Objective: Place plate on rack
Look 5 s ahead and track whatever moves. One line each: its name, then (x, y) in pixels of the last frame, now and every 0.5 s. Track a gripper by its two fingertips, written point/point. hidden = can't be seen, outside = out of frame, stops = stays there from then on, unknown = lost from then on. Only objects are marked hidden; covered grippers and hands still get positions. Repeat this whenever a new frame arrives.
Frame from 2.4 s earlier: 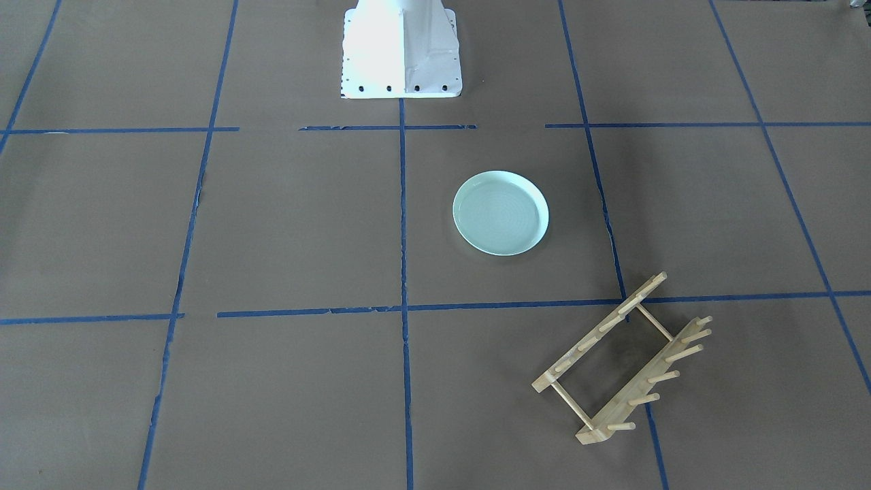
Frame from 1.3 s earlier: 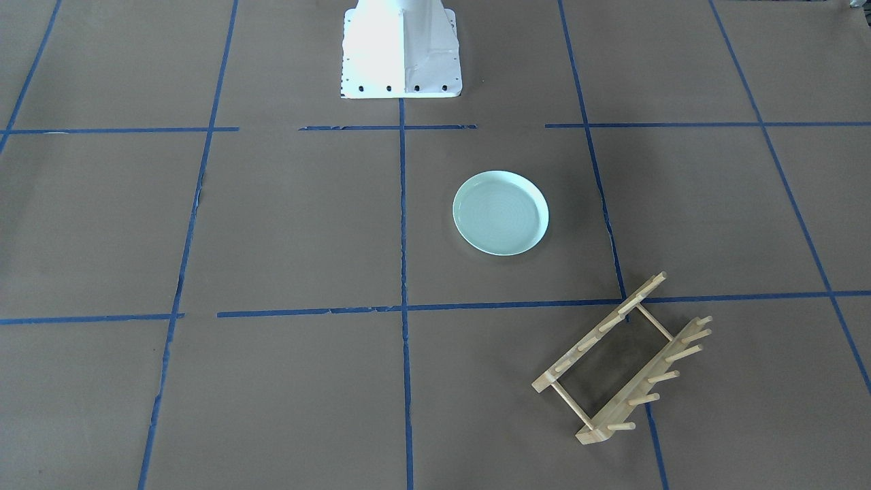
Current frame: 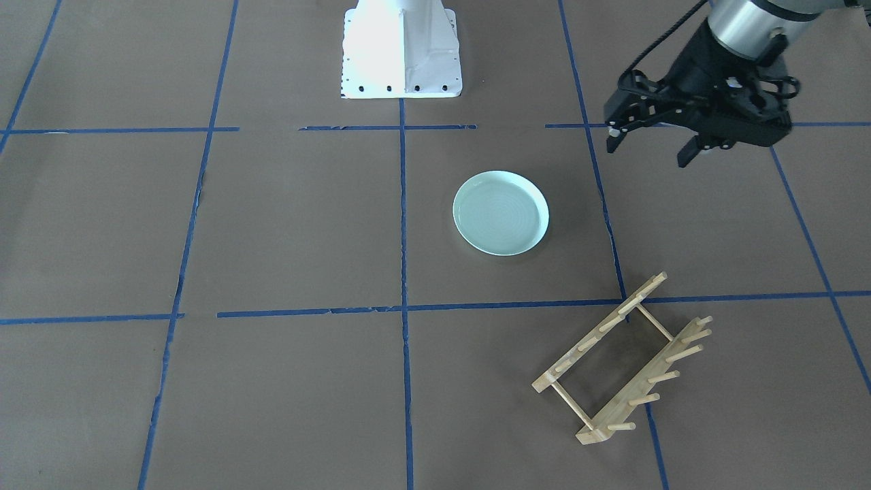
light green plate: (501, 212) (501, 212) (501, 212) (501, 212) (501, 212) (501, 212) (500, 212) (499, 212) (502, 211) (521, 206) (540, 201)
robot's left gripper: (682, 164)/(616, 150) (571, 143)/(513, 131) (500, 149)/(448, 143) (490, 167)/(441, 164) (486, 179)/(439, 180) (478, 193)/(434, 196) (475, 202)/(432, 205) (468, 207)/(438, 209) (454, 209)/(450, 209) (457, 199)/(455, 199) (492, 195)/(490, 195)

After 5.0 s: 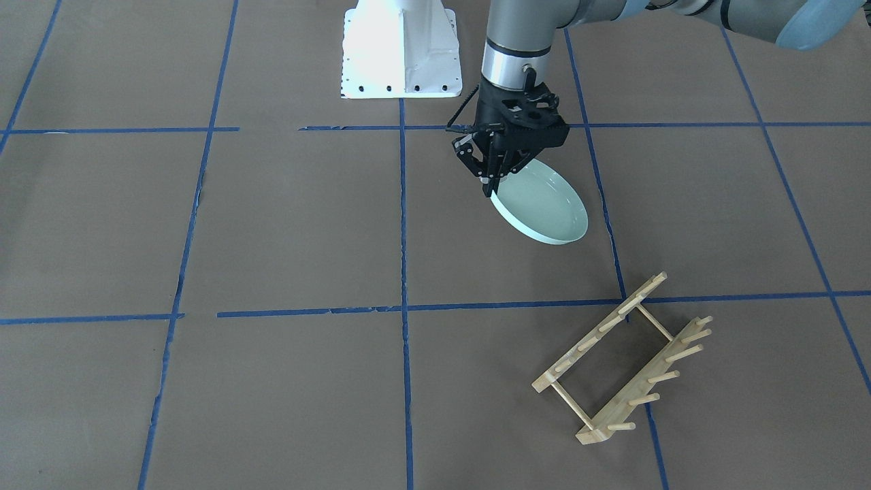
light green plate: (539, 201) (562, 196) (585, 190) (608, 203) (632, 230) (645, 270) (654, 317) (662, 364) (659, 376) (651, 375) (642, 375)
robot's left gripper: (491, 195)/(489, 195) (536, 185)/(535, 185) (562, 170)/(561, 170) (604, 151)/(603, 150) (652, 195)/(652, 193) (679, 285)/(680, 284) (680, 341)/(681, 340) (678, 360)/(678, 360) (666, 356)/(666, 356) (650, 353)/(650, 353) (642, 359)/(642, 359)

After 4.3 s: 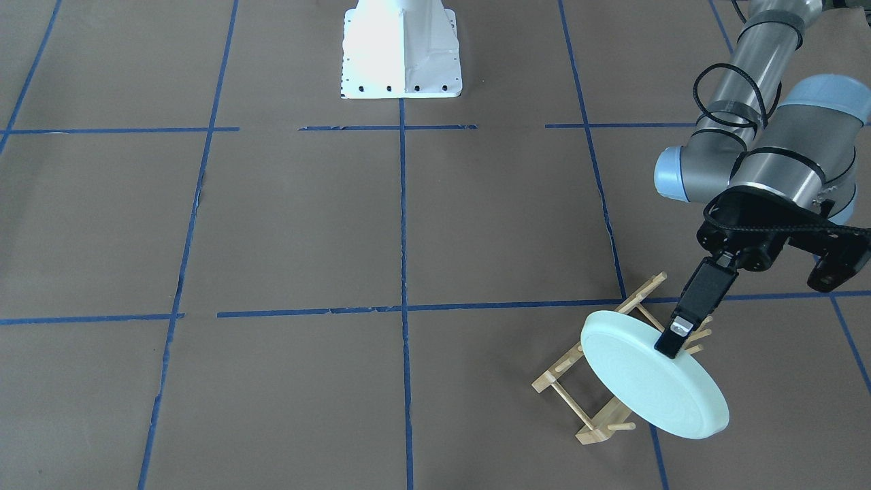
light green plate: (655, 374) (646, 375) (637, 375) (629, 377) (621, 380) (613, 382) stops
robot's left gripper: (654, 353)/(654, 353) (644, 356)/(644, 355) (637, 362)/(637, 362) (636, 366)/(633, 365) (651, 363)/(644, 357) (725, 361)/(703, 352) (812, 320)/(766, 308) outside/(826, 285) outside outside outside

